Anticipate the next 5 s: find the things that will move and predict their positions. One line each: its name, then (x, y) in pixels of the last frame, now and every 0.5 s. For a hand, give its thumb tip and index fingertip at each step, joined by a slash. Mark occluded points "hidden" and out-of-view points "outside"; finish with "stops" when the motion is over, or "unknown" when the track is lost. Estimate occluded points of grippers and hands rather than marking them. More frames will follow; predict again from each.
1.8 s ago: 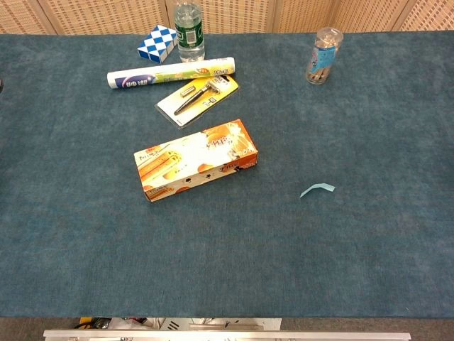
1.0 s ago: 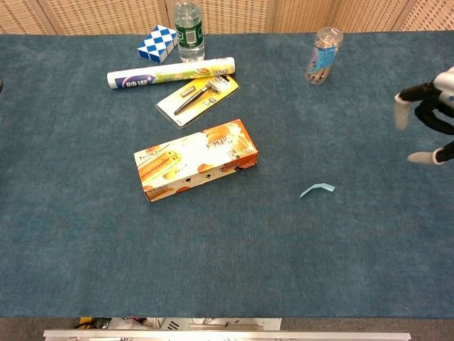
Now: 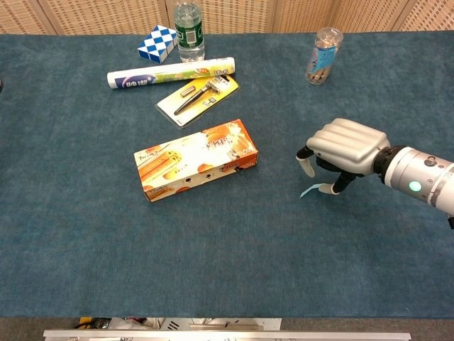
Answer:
light blue paper strip: (318, 188) (317, 188) (316, 187) (303, 172) (265, 145) (231, 143) (204, 146) (196, 155) stops
right robot hand: (320, 188)/(313, 175) (313, 190)/(307, 181) (308, 191)/(304, 185) (294, 175)/(294, 172) (258, 146)/(257, 144) (223, 141)/(222, 139) (195, 141)/(194, 138) (184, 143)/(181, 140) (187, 129)/(177, 117) (277, 78)/(265, 62) (373, 37)/(356, 21)

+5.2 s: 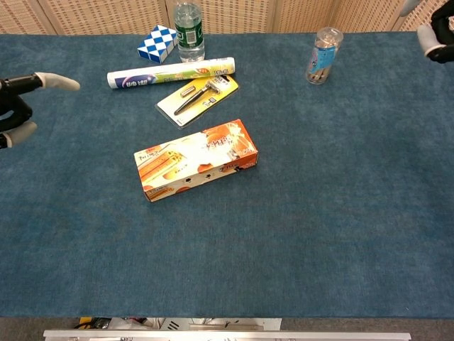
left robot hand: (35, 126)/(78, 87) (104, 148)/(153, 124) (145, 156)/(192, 139) (158, 162)/(203, 150) (164, 168)/(209, 160) (163, 170)/(207, 164) (161, 169)/(205, 161) (163, 171)/(207, 165) (163, 174)/(207, 167) stops
right robot hand: (421, 28)/(402, 14) (444, 28)/(420, 19) (451, 32)/(428, 24) (453, 36)/(434, 27) outside outside outside outside outside outside outside

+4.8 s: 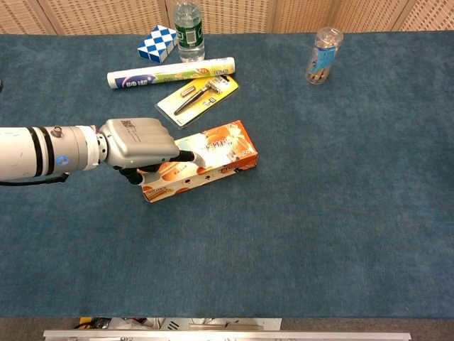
left robot hand: (160, 175)/(203, 166) (160, 177)/(204, 168) (161, 178)/(204, 168) (164, 175)/(208, 166) (167, 173)/(211, 164) (166, 171)/(210, 162) (159, 171)/(203, 162) (154, 173)/(199, 164) (156, 175)/(200, 166) (156, 175)/(200, 165) (129, 141)/(174, 118)

